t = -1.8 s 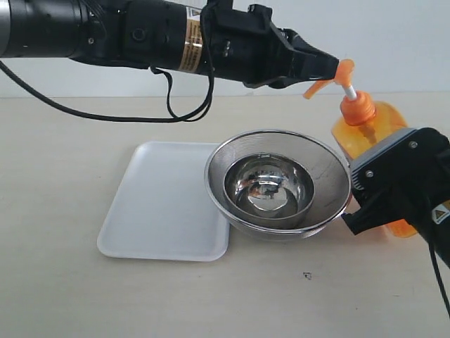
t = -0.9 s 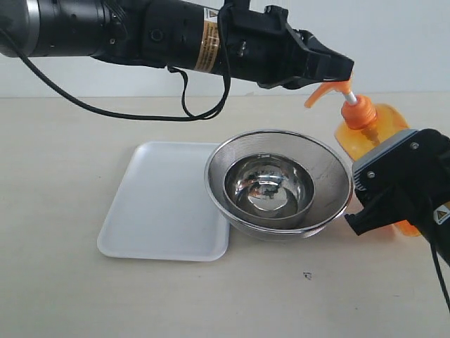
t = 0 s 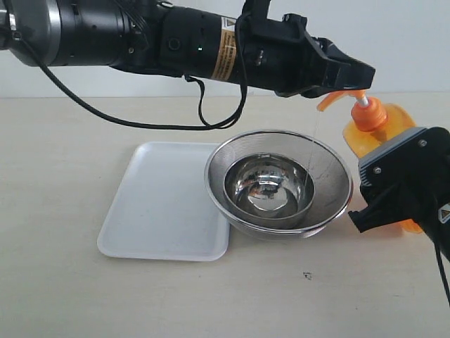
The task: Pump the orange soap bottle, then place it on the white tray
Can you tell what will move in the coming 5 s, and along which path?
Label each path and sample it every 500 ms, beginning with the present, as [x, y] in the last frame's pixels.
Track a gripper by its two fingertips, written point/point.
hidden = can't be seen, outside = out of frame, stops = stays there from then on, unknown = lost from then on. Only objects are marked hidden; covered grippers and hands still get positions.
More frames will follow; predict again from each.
orange soap pump bottle: [388, 157] [378, 157] [375, 155] [374, 154] [380, 155] [385, 155] [389, 156] [387, 154] [386, 150] [402, 148] [407, 149]
robot's left gripper: [370, 92]/[373, 93] [344, 79]/[346, 79] [331, 55]/[334, 55] [340, 63]/[342, 64] [349, 78]/[351, 78] [351, 88]/[354, 88] [352, 87]/[355, 87] [339, 79]/[341, 80] [253, 52]/[255, 52] [159, 35]/[162, 37] outside
robot's right gripper: [358, 167]/[402, 139] [351, 167]/[395, 138] [348, 164]/[392, 137] [348, 164]/[392, 136] [351, 163]/[396, 136] [357, 163]/[402, 137] [358, 163]/[404, 137] [357, 163]/[403, 137] [357, 154]/[406, 134] [373, 148]/[425, 136] [379, 146]/[432, 144]

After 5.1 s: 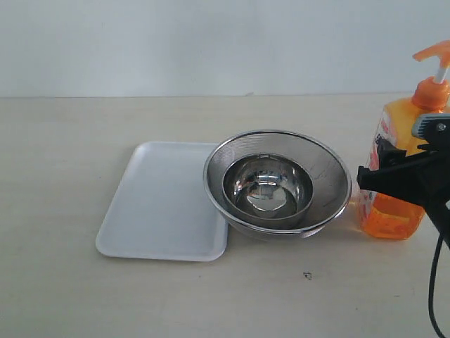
orange soap pump bottle: [407, 150] [413, 151] [363, 90] [312, 30] [153, 69] [148, 106] [164, 128] [160, 134] [159, 137] stops
robot's right gripper: [383, 147]/[436, 146] [388, 144]/[442, 143] [411, 78]/outside outside [119, 28]/[181, 17] [119, 100]/[169, 91] [145, 122]/[191, 115] [144, 126]/[190, 122] [125, 119]/[199, 114] [118, 109]/[202, 94] [164, 143]/[256, 127]

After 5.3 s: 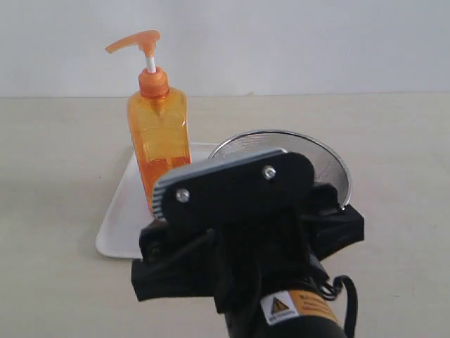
robot's right gripper: [173, 203]/[275, 176] [223, 241]/[225, 240] [222, 243]/[224, 243] [229, 173]/[230, 172] [313, 66]/[314, 66] outside outside outside outside outside outside

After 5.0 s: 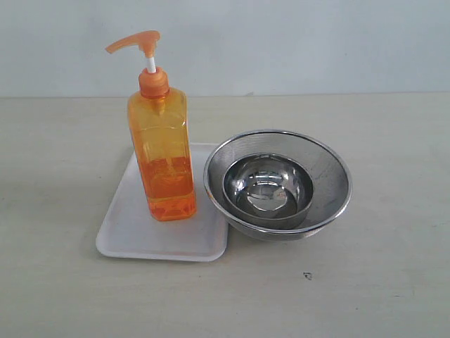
robot's left gripper: outside outside outside outside outside outside outside outside [81, 77]/[84, 78] [94, 108]/[96, 109] [61, 113]/[64, 114]

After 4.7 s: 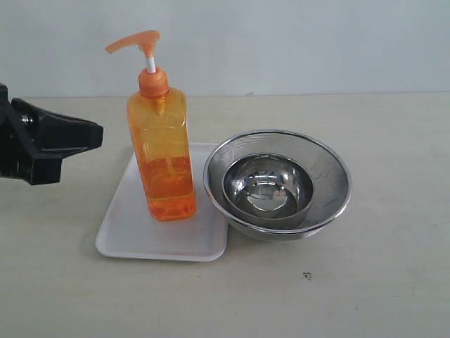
orange soap pump bottle: [160, 137] [160, 137] [160, 137] [160, 137] [162, 137] [160, 137] [154, 130] [154, 123] [160, 129] [156, 130] [156, 130]
robot's left gripper: [96, 129]/[99, 130] [87, 110]/[90, 112] [113, 100]/[117, 101] [116, 81]/[163, 93] [145, 78]/[183, 86] [155, 75]/[180, 81] [135, 57]/[159, 65] [144, 39]/[167, 47] [153, 63]/[174, 72] [150, 64]/[170, 73] [142, 55]/[179, 71]

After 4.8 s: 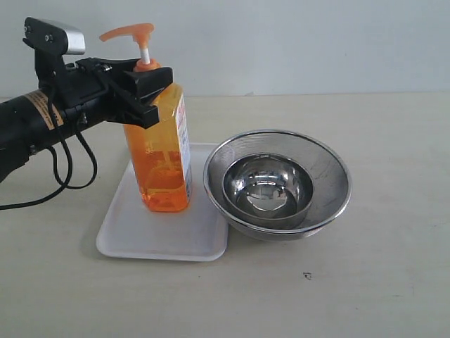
robot's left gripper: [150, 64]/[170, 73] [135, 60]/[179, 78] [119, 96]/[163, 124] [124, 196]/[133, 298] [116, 287]/outside [107, 294]/[106, 300] [60, 256]/[60, 264] outside outside outside outside

